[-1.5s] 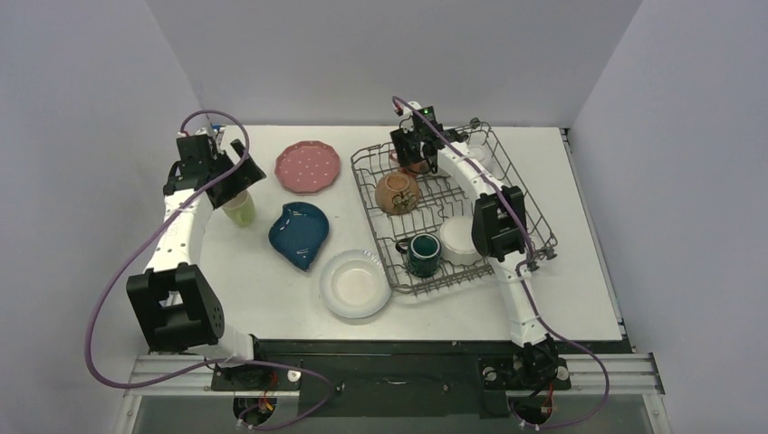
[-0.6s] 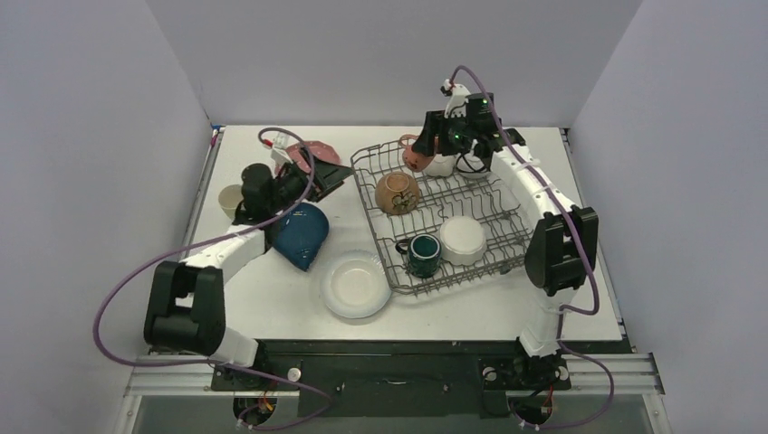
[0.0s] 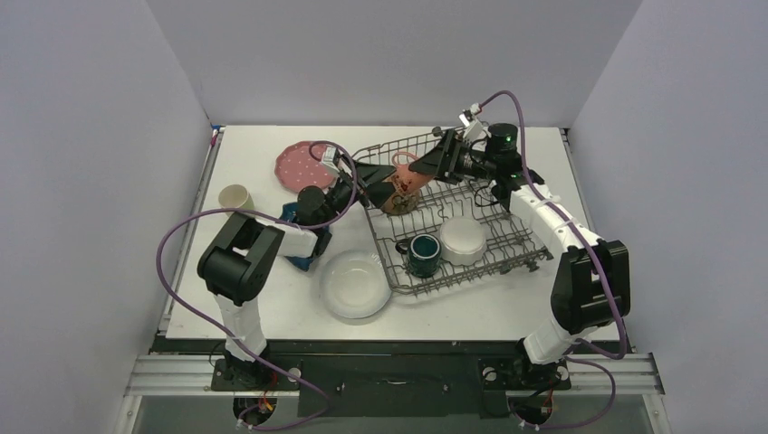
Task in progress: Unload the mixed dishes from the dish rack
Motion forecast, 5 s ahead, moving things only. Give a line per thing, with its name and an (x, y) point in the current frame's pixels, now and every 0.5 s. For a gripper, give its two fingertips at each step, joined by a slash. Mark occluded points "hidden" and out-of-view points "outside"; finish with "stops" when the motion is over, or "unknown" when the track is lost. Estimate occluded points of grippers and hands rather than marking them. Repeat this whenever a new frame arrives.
pink mug: (408, 176) (386, 177) (363, 178) (346, 184) (335, 193) (337, 197) stops
dark green mug: (421, 254) (421, 254) (421, 254) (421, 254) (421, 254) (421, 254) (421, 254) (420, 254) (420, 254) (420, 254) (422, 239)
robot's left gripper: (399, 182)/(395, 167) (403, 177)/(402, 175) (358, 169)/(358, 168) (334, 174)/(335, 173) (338, 188)/(340, 187) (341, 192)/(343, 191) (339, 196)/(349, 191) (337, 200)/(357, 189) (323, 204)/(348, 194) (284, 223)/(308, 208) (284, 224)/(308, 212)
robot's right gripper: (411, 167)/(421, 172) (409, 176)/(417, 181) (418, 202)/(433, 197) (439, 213)/(456, 201) (445, 218)/(464, 204) (431, 238)/(447, 217) (417, 258)/(431, 233) (415, 257)/(430, 233) (416, 245)/(427, 216) (397, 248)/(402, 228) (404, 244)/(405, 241)

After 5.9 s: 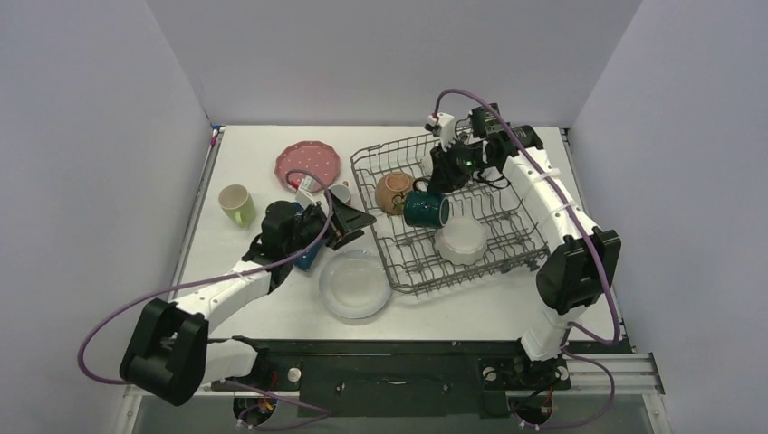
dark green mug: (426, 207) (413, 208) (400, 208) (344, 213) (273, 267) (253, 284) stops
robot's left gripper: (363, 231)/(375, 217) (401, 205)/(409, 193) (416, 204)/(417, 202) (346, 200)/(347, 199) (275, 254)/(278, 253) (261, 271)/(263, 269) (254, 269)/(268, 260) (261, 238)/(296, 226) (347, 180)/(376, 181) (382, 172)/(399, 173) (382, 178)/(389, 179)
robot's right gripper: (428, 191)/(430, 188) (427, 193)/(429, 192) (425, 197)/(428, 193) (436, 204)/(444, 188) (440, 207)/(448, 191) (439, 208)/(447, 195) (439, 210)/(448, 198) (421, 191)/(439, 186) (408, 170)/(427, 179) (413, 173)/(429, 187) (409, 178)/(425, 193)

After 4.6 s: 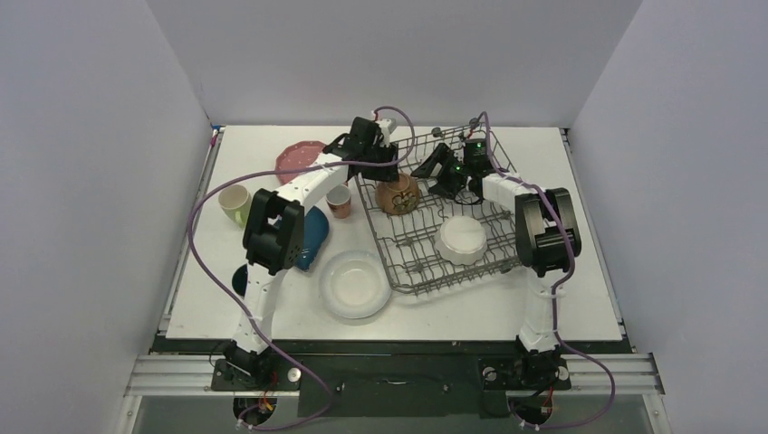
robot's left gripper: (385, 177)/(397, 179) (381, 177)/(387, 178) (381, 178)/(386, 178) (381, 179)/(385, 179) (379, 178)/(382, 178) (379, 179)/(381, 179) (378, 179)/(381, 179) (378, 179)/(379, 179) (373, 179)/(375, 179) (371, 179)/(373, 179) (366, 180)/(370, 179)
robot's right gripper: (412, 175)/(428, 189) (407, 178)/(422, 194) (403, 177)/(419, 194) (401, 177)/(418, 194) (402, 176)/(416, 195) (400, 174)/(417, 192) (401, 173)/(417, 188) (401, 179)/(417, 194) (397, 177)/(410, 194) (393, 178)/(408, 195) (392, 175)/(404, 195)

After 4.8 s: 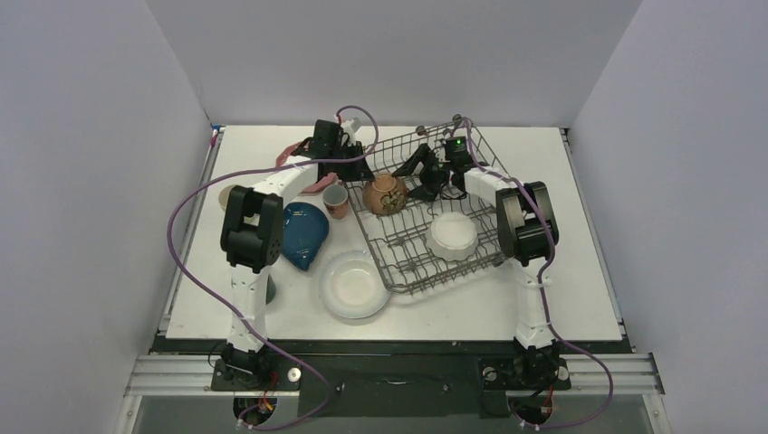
pink mug: (336, 200) (330, 200) (326, 200) (322, 198) (318, 197) stops
brown patterned bowl: (385, 194) (377, 192) (373, 189) (369, 188) (365, 187) (361, 185) (357, 185) (359, 186) (365, 187) (369, 184) (402, 178)
white scalloped bowl: (451, 236) (445, 234) (442, 233) (436, 232) (431, 232) (427, 233) (422, 235) (427, 235) (437, 232) stops
wire dish rack: (439, 205) (433, 203) (430, 201) (424, 201) (420, 200) (417, 201) (413, 203) (417, 203) (424, 202) stops
small white cup: hidden (416, 158) (413, 156) (409, 156) (405, 156) (403, 157) (401, 158) hidden hidden hidden hidden
round white bowl: hidden (452, 153) (449, 152) (445, 152) (441, 152) (440, 154) (438, 156) (436, 154) stops
white plate: (355, 284) (354, 285) (353, 287) (346, 288) (340, 289) (335, 292) (328, 297) stops
robot's left gripper: (369, 180)/(372, 179) (361, 178)/(369, 176) (358, 175)/(369, 173) (356, 173)/(371, 169) (351, 169)/(367, 165) (349, 168)/(365, 164) (347, 166)/(364, 162) (352, 175)/(368, 169) (348, 170)/(368, 162) (351, 172)/(370, 160) (353, 165)/(370, 151)
robot's right gripper: (392, 177)/(407, 195) (390, 172)/(399, 191) (390, 166)/(395, 185) (388, 164)/(392, 184) (382, 162)/(385, 182) (379, 158)/(381, 179) (372, 154)/(372, 174) (354, 168)/(358, 185) (361, 167)/(361, 170) (364, 167)/(364, 171) (369, 159)/(369, 161)

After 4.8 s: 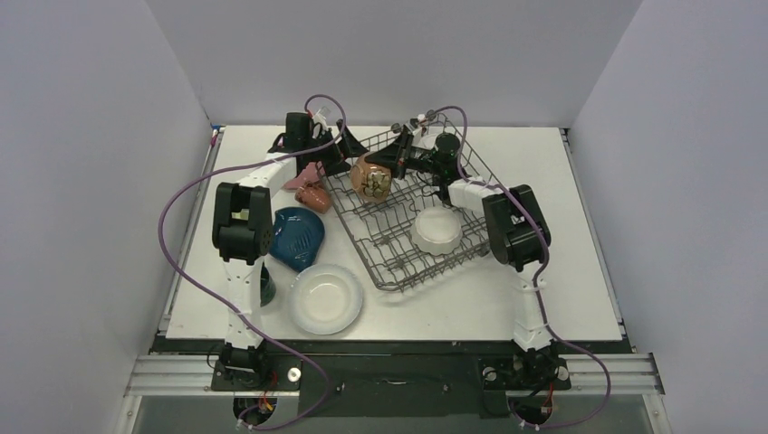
brown patterned bowl: (371, 177) (468, 180) (561, 190) (563, 213) (564, 229) (565, 229) hidden hidden hidden hidden hidden
robot's left gripper: (352, 168)/(370, 154) (350, 156)/(370, 145) (359, 158)/(387, 159) (374, 205)/(400, 202) (398, 223)/(420, 210) (406, 243)/(429, 228) (406, 244)/(431, 230) (410, 242)/(434, 228) (406, 239)/(430, 225) (408, 235)/(431, 221) (413, 243)/(435, 229)
robot's right gripper: (365, 160)/(365, 163) (430, 140)/(433, 141) (538, 189)/(543, 187) (544, 227)/(549, 226) (543, 232)/(563, 227) (495, 195)/(516, 181) (458, 210)/(475, 205) (463, 213)/(480, 208) stops

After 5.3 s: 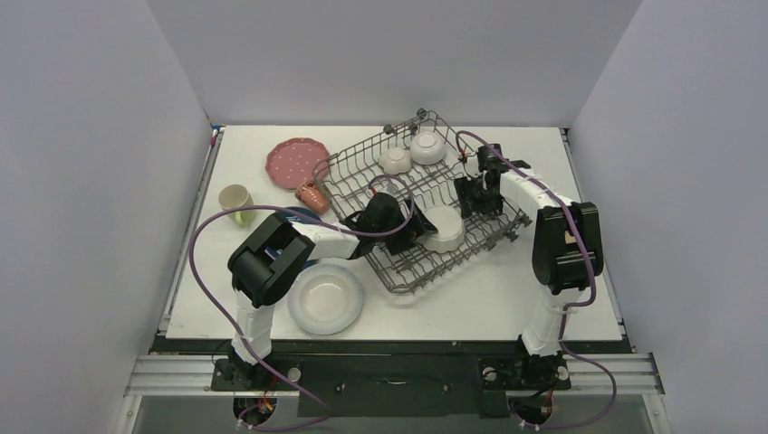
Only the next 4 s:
white scalloped bowl: (440, 229) (440, 229) (440, 229) (440, 229) (442, 228) (443, 227) (443, 220) (444, 213) (445, 205)
robot's left gripper: (414, 243)/(436, 229) (412, 242)/(434, 229) (418, 240)/(439, 228) (417, 242)/(439, 228) (420, 241)/(440, 228) (421, 240)/(435, 226) (423, 223)/(434, 209) (431, 209)/(438, 194) (445, 191)/(446, 188)

